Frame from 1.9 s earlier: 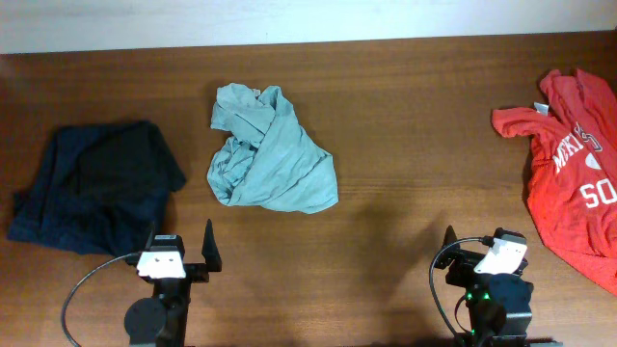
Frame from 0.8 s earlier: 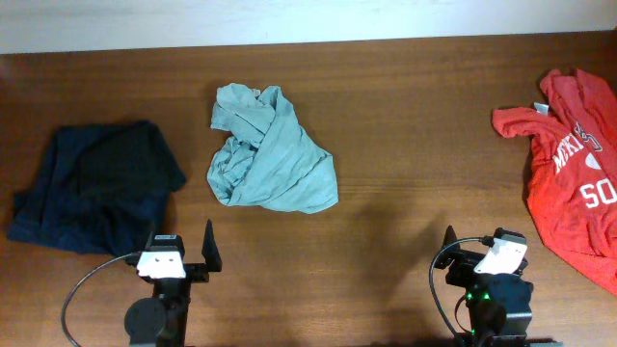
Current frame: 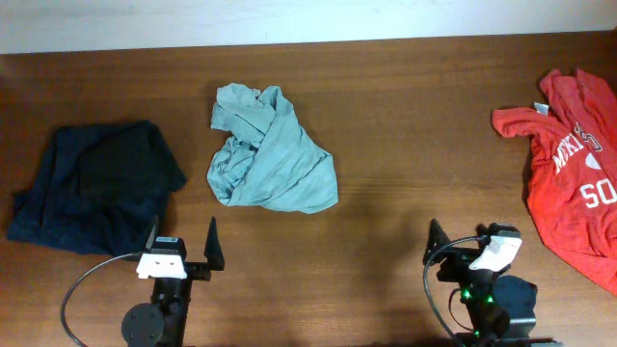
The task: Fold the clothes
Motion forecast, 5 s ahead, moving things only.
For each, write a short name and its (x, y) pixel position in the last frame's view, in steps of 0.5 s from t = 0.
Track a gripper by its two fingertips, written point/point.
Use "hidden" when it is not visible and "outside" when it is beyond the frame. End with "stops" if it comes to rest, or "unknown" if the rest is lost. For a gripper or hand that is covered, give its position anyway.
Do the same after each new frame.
light blue t-shirt: (271, 158) (271, 158) (271, 158) (271, 158) (272, 157) (264, 139) (257, 110) (267, 106) (226, 111) (279, 130) (314, 143)
robot's left gripper: (157, 216)/(211, 218) (171, 210)/(224, 221) (158, 155)/(212, 158) (197, 181)/(235, 179) (230, 175)/(256, 180) (248, 168)/(248, 168) (278, 34)/(278, 34) outside outside (327, 30)/(327, 30) (290, 49)/(340, 76)
robot's right gripper: (432, 222)/(475, 225) (408, 228)/(446, 216) (409, 175)/(451, 179) (417, 183)/(461, 200) (414, 177)/(458, 192) (414, 169)/(457, 183) (414, 164)/(458, 178) (415, 166)/(459, 180) (415, 166)/(459, 180) (424, 175)/(470, 189) (425, 176)/(471, 190)

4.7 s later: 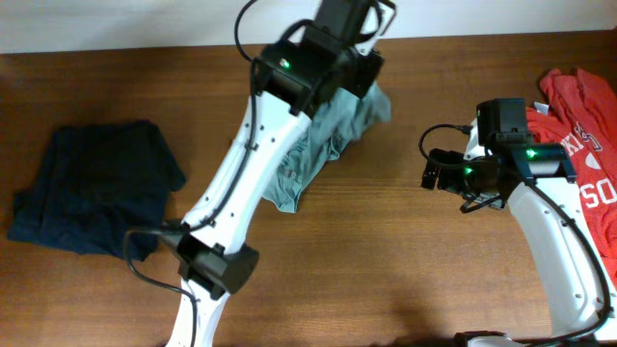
light blue t-shirt: (313, 138) (315, 146) (315, 150) (315, 150) (310, 149) (296, 146) (281, 144) (282, 140) (296, 140) (289, 155) (294, 162)
robot's left gripper: (355, 51)/(368, 60) (234, 75)/(282, 91) (264, 149)/(288, 152) (277, 148)/(282, 149) (258, 116)/(258, 116) (222, 78)/(222, 78) (221, 78)/(221, 78) (188, 57)/(188, 57) (110, 64)/(110, 64) (193, 33)/(193, 33) (167, 74)/(207, 82)
robot's right gripper: (425, 175)/(471, 189) (425, 177)/(471, 191) (425, 180)/(471, 194) (425, 180)/(471, 195) (415, 162)/(459, 173) (362, 156)/(393, 158) (351, 164)/(368, 163) (419, 135)/(419, 135) (491, 127)/(492, 127) (432, 111)/(449, 112) (417, 149)/(465, 155)

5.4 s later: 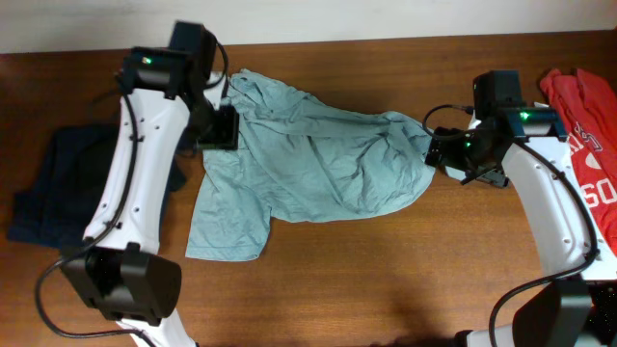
light blue t-shirt: (294, 162) (294, 162) (296, 162) (294, 153) (282, 156) (285, 161) (291, 165) stops
robot's left gripper: (204, 149)/(234, 149) (248, 228)/(273, 227) (252, 239)/(252, 239) (187, 165)/(187, 165) (159, 162)/(159, 162) (159, 160)/(159, 160) (158, 158)/(158, 158) (158, 153)/(158, 153) stops
robot's right gripper: (431, 158)/(478, 173) (430, 160)/(477, 175) (430, 160)/(477, 175) (436, 166)/(467, 177) (414, 176)/(441, 187) (422, 188)/(422, 189) (499, 125)/(511, 131) (415, 160)/(442, 171) (323, 231)/(349, 221) (324, 242)/(348, 232) (321, 239)/(344, 226)

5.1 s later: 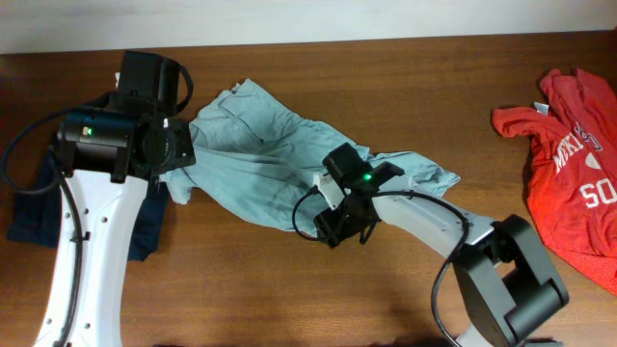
light blue t-shirt: (290, 168) (290, 168) (283, 165) (307, 150) (318, 155) (316, 141) (329, 113) (336, 108) (340, 131) (340, 140) (342, 144)
robot's left gripper: (159, 152)/(159, 152) (159, 149)/(159, 149) (159, 149)/(159, 149) (142, 113)/(142, 113) (94, 75)/(94, 75) outside outside (200, 69)/(201, 69) (219, 113)/(222, 113) (224, 160)/(226, 160) (216, 157)/(219, 158)
robot's right gripper: (320, 239)/(342, 226) (323, 242)/(339, 232) (335, 238)/(335, 238) (456, 126)/(456, 126) (581, 99)/(581, 99) (525, 35)/(526, 35) outside (516, 92)/(517, 92) (478, 170)/(480, 170) (463, 176)/(474, 177) (440, 147)/(468, 150)

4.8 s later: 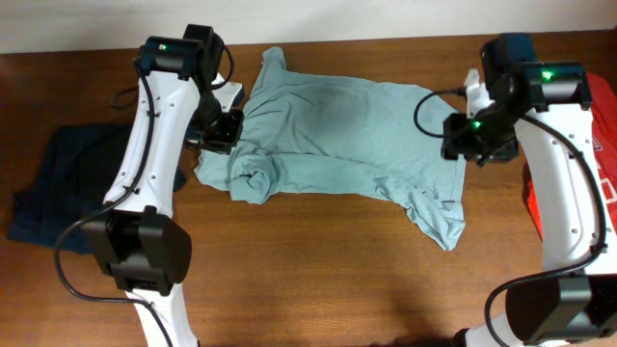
light blue t-shirt: (342, 144) (342, 144) (342, 144) (342, 144) (342, 144) (342, 144) (342, 144) (342, 144) (342, 144) (337, 155) (334, 160)
robot's left gripper: (225, 151)/(229, 152) (168, 148)/(173, 148) (221, 186)/(238, 184) (240, 204)/(240, 204) (214, 186)/(236, 184) (226, 193)/(236, 192) (221, 185)/(230, 185) (224, 186)/(239, 186) (238, 199)/(238, 199) (217, 206)/(217, 206) (208, 222)/(208, 222)
robot's right gripper: (441, 151)/(470, 153) (477, 150)/(514, 152) (440, 189)/(483, 200) (434, 185)/(476, 198) (434, 184)/(476, 197) (434, 185)/(476, 197) (435, 185)/(476, 197) (435, 185)/(477, 197) (435, 185)/(477, 197) (441, 184)/(486, 197) (434, 208)/(470, 222)

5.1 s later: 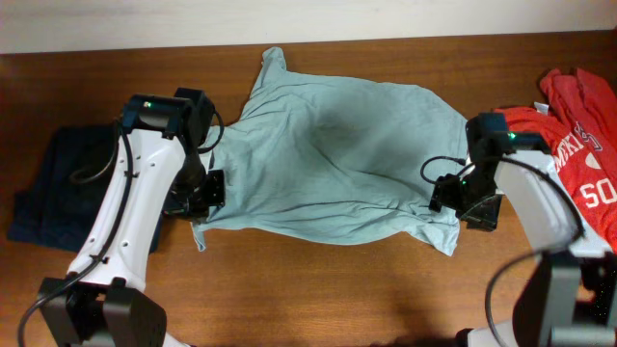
light blue t-shirt: (334, 161) (329, 166) (329, 167) (331, 171) (328, 175) (328, 176) (328, 176) (327, 176) (318, 171) (306, 164) (298, 160)
robot's left gripper: (203, 222)/(203, 222) (173, 216)/(173, 216) (173, 213)/(173, 213) (172, 213)/(172, 213) (160, 206)/(185, 202) (202, 105)/(223, 107) (235, 98)/(255, 102) (245, 103)/(252, 105) (213, 98)/(213, 98) (185, 64)/(200, 63) (175, 57)/(194, 57)
robot's right gripper: (433, 213)/(466, 225) (423, 234)/(454, 249) (427, 262)/(431, 264) (454, 271)/(454, 271) (441, 252)/(462, 264) (415, 188)/(441, 199) (411, 190)/(437, 202) (410, 192)/(437, 204) (412, 192)/(439, 204) (413, 210)/(436, 221) (420, 210)/(421, 210)

